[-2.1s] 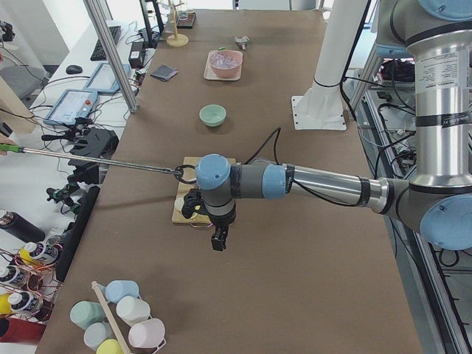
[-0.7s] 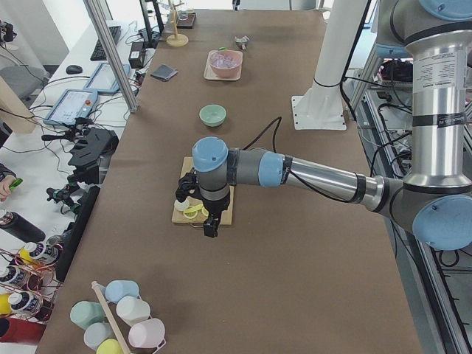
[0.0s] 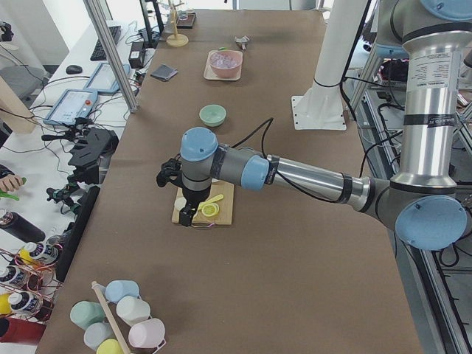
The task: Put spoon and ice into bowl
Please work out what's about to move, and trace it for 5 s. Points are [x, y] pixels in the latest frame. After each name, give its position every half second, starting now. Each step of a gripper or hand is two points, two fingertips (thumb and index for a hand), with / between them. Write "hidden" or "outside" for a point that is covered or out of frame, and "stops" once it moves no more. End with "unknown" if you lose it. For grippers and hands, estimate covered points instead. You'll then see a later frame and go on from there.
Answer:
clear ice cube: [220, 63] [220, 63] [220, 63] [220, 63] [220, 63] [220, 63] [220, 63] [220, 63] [217, 62] [213, 61] [214, 75]
robot's left gripper: [189, 223]/[202, 201] [180, 212]/[192, 190] [178, 205]/[190, 184] [179, 206]/[191, 184] stops
robot's right gripper: [225, 4]/outside [218, 5]/[216, 2] [210, 21]/[210, 16] [212, 43]/[212, 35] [217, 57]/[217, 49] [218, 62]/[218, 54] [219, 65]/[219, 58] [219, 64]/[219, 60] [217, 62]/[217, 60] [212, 62]/[212, 59] [212, 74]/[212, 72]

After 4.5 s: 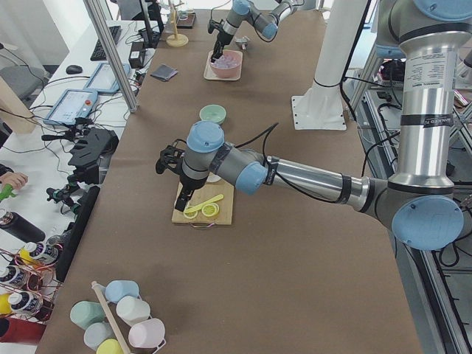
clear ice cube: [212, 61] [215, 77] [217, 92] [219, 107] [217, 111] [215, 114] [213, 118] stops
human hand: [18, 187]/[27, 182] [18, 186]/[27, 182] [18, 186]/[27, 182] [18, 186]/[27, 182] [19, 186]/[28, 182] [19, 186]/[28, 182] [19, 186]/[28, 182] [21, 188]/[29, 184] [21, 189]/[28, 187] [16, 189]/[19, 191] [12, 189]/[10, 196]
robot's left gripper: [181, 208]/[193, 186] [181, 208]/[193, 187] [183, 210]/[194, 188] [184, 212]/[195, 190] [185, 212]/[196, 190] [187, 214]/[198, 192] [197, 208]/[202, 186] [200, 192]/[203, 172] [196, 186]/[199, 168] stops
robot's right gripper: [212, 62]/[212, 60] [212, 76]/[212, 74] [212, 97]/[212, 94] [219, 108]/[219, 106] [219, 112]/[220, 109] [210, 104]/[211, 95] [201, 86]/[204, 77] [207, 59]/[209, 51] [215, 38]/[214, 30] [221, 17]/[218, 10] [228, 7]/[225, 1]

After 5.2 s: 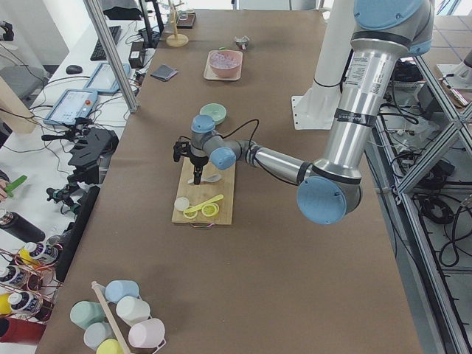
white spoon: [205, 179] [205, 179] [205, 179] [203, 169] [200, 150] [201, 134] [206, 121] [209, 117] stops
robot's left gripper: [196, 184]/[198, 171] [196, 188]/[198, 177] [196, 182]/[197, 177] [197, 180]/[197, 177] [192, 157]/[192, 154] [196, 132]/[196, 129] [202, 120]/[201, 118] [204, 122]/[202, 113] [203, 125]/[202, 110] [190, 151]/[193, 135] [172, 185]/[183, 168]
robot's right gripper: [232, 4]/outside [237, 3]/outside [237, 2]/outside [237, 2]/outside [241, 4]/outside [246, 6]/[245, 0] stops

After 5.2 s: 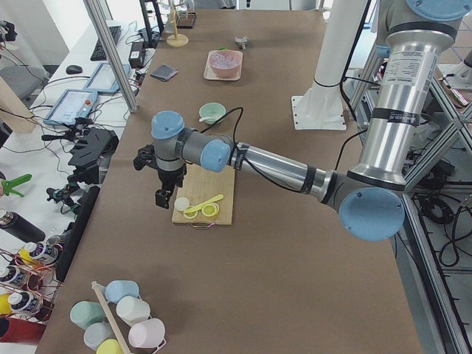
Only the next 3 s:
robot's left gripper: [167, 205]/[180, 186] [170, 240]/[184, 216] [200, 255]/[208, 228] [209, 265]/[214, 237] [209, 258]/[214, 231] stops

